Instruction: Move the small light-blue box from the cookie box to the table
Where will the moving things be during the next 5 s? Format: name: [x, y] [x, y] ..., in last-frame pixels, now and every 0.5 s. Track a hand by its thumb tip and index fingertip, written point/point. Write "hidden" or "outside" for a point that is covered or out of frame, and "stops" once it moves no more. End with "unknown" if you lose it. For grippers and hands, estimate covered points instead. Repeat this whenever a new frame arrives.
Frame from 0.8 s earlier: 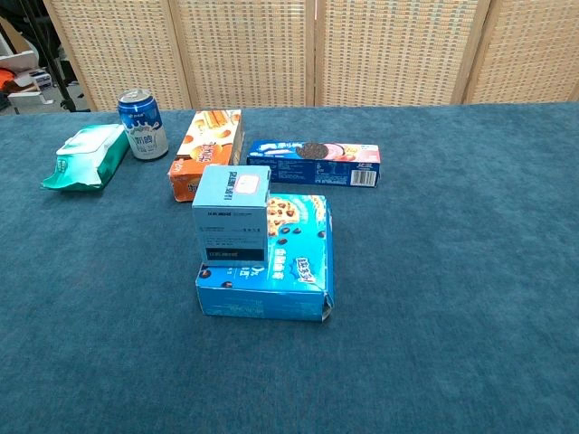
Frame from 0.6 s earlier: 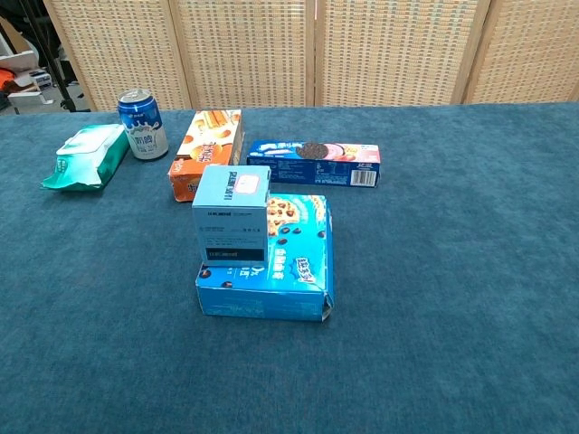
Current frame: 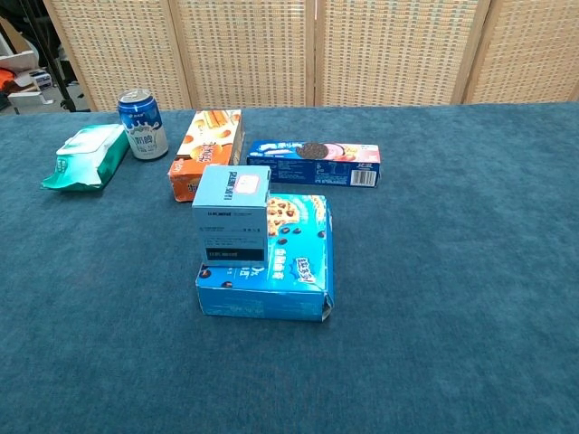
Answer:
small light-blue box: [233, 215] [233, 215] [233, 215] [224, 214] [131, 195] [73, 228] [47, 256] [47, 256] [47, 256] [53, 239] [80, 185]
five-fingered robot hand: outside outside [196, 236]/[254, 123] [221, 241]/[265, 162] [130, 223]/[179, 153] [64, 256]/[124, 181] [10, 281]/[88, 187] [0, 262]/[72, 177] [16, 277]/[89, 200] [31, 256]/[78, 196] [48, 204]/[79, 137]

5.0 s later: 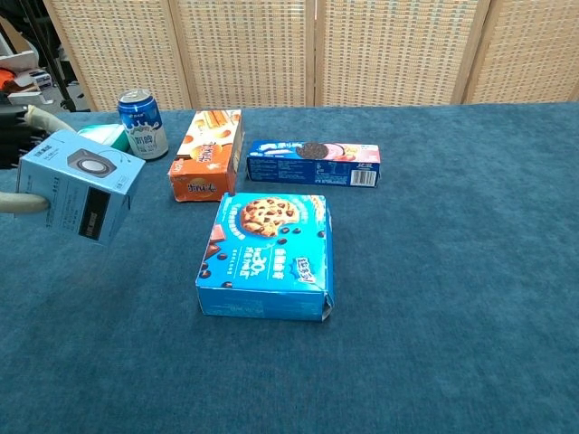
small light-blue box: [80, 185] [88, 238] [84, 272] [71, 275] [71, 275] [71, 273] [73, 252] [61, 212] [66, 211] [78, 234] [81, 244]
five-fingered robot hand: [48, 204]/[79, 137] [55, 259]/[89, 192] [36, 284]/[76, 207] [5, 284]/[63, 194] [22, 306]/[97, 222] [45, 311]/[122, 241] [56, 282]/[109, 215] [44, 230]/[77, 169] [46, 221]/[66, 165] [54, 243]/[72, 173] [52, 253]/[74, 167]

